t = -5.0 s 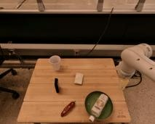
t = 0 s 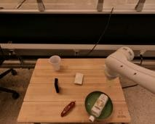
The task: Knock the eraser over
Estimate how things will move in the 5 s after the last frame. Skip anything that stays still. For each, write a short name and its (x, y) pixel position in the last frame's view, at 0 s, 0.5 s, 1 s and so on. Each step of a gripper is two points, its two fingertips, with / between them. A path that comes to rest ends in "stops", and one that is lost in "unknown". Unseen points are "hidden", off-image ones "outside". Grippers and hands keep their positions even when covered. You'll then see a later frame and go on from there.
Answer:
robot's right gripper: (107, 87)/(102, 70) (105, 88)/(99, 70) (102, 88)/(95, 71) (100, 88)/(93, 71) (98, 88)/(91, 71) (97, 87)/(90, 70) (94, 87)/(86, 70) (94, 87)/(87, 70) (89, 87)/(82, 70) (82, 85)/(77, 74) (77, 81)/(76, 79)

